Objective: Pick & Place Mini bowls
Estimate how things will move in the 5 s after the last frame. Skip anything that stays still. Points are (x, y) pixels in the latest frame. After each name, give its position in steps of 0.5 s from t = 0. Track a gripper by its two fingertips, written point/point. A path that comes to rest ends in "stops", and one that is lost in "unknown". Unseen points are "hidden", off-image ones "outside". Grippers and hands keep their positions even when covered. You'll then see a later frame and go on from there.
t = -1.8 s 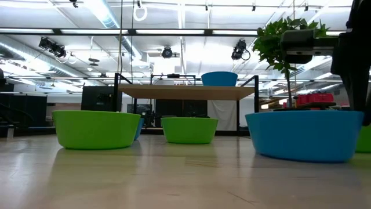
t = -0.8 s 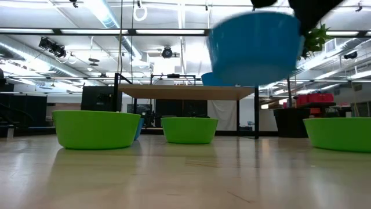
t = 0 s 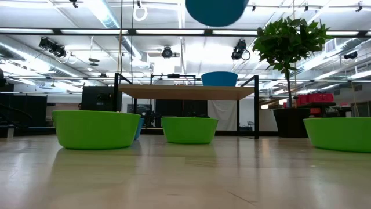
blue plastic bowl: (216, 1) (209, 1) (210, 12) (213, 26) (216, 41) (217, 53) (219, 63) (219, 65) (219, 69) (219, 71) (219, 73)
robot's right gripper: outside outside (222, 6)/(222, 6) (224, 26)/(224, 26) (223, 35)/(223, 35) (219, 48)/(219, 48) (225, 56)/(225, 56) (226, 56)/(226, 56) (225, 62)/(225, 62) (225, 62)/(223, 62) (226, 56)/(224, 56)

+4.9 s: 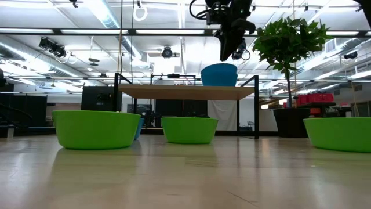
robot's right gripper: (225, 60)/(223, 60) (230, 42)/(230, 43) (224, 47)/(225, 48) (219, 54)/(219, 54) (223, 63)/(223, 63) (226, 67)/(226, 67) (224, 61)/(224, 61) (240, 40)/(240, 40) (265, 37)/(265, 37) (278, 34)/(278, 34) (305, 28)/(305, 28)

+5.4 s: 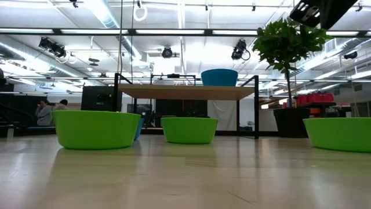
green plastic bowl: (348, 134) (348, 134) (348, 134) (348, 134) (348, 134) (348, 134) (348, 134) (348, 134) (344, 133) (306, 107) (262, 61)
robot's right gripper: (328, 27)/(328, 27) (331, 43)/(331, 43) (333, 64)/(332, 65) (331, 78)/(329, 82) (343, 110)/(339, 113) (351, 127)/(345, 128) (353, 127)/(349, 128) (352, 127)/(350, 128) (349, 125)/(349, 125) (308, 88)/(308, 88) (270, 39)/(270, 39)

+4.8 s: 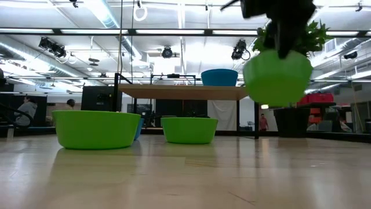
green plastic bowl: (278, 78) (238, 37) (204, 21) (187, 10) (184, 6) (174, 17) (167, 31) (165, 41) (168, 38) (171, 31) (174, 31)
robot's right gripper: (284, 58)/(283, 58) (249, 18)/(249, 18) (214, 7)/(214, 7) (193, 4)/(193, 4) (191, 6)/(191, 6) (181, 12)/(181, 12) (175, 36)/(175, 36) (174, 44)/(174, 44) (175, 44)/(175, 44) (182, 37)/(182, 37) (185, 37)/(185, 37)

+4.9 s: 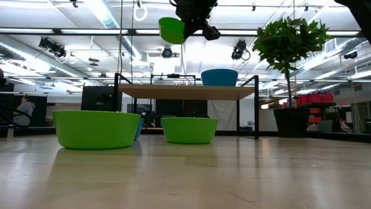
green plastic bowl: (173, 31) (178, 31) (177, 23) (172, 23) (168, 22) (170, 21) (174, 24) (173, 22) (172, 20) (167, 12) (166, 10)
robot's left gripper: outside outside outside outside outside outside outside outside (149, 1)/outside (151, 4)/outside (154, 2)/outside
robot's right gripper: (185, 37)/(185, 37) (190, 37)/(190, 37) (179, 30)/(179, 30) (166, 22)/(166, 22) (163, 21)/(163, 21) (182, 29)/(182, 29) (186, 33)/(186, 33) (189, 33)/(189, 33) (186, 28)/(186, 28) (181, 21)/(181, 21) (180, 19)/(180, 19)

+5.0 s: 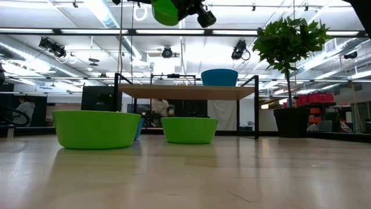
green plastic bowl: (166, 10) (165, 9) (163, 7) (162, 11) (159, 17) (157, 23) (157, 26) (157, 28) (159, 29) (161, 34) (163, 41)
robot's left gripper: (154, 2)/outside (155, 1)/(156, 1) (154, 3)/(154, 3) (150, 10)/(150, 10) (146, 19)/(146, 19) (146, 20)/(146, 20) (146, 26)/(146, 26) (145, 28)/(145, 28) (145, 28)/(145, 28) (150, 37)/(150, 37) (150, 39)/(150, 39)
robot's right gripper: (180, 19)/(180, 19) (179, 19)/(178, 18) (176, 13)/(173, 8) (173, 8)/outside outside outside outside outside outside outside outside

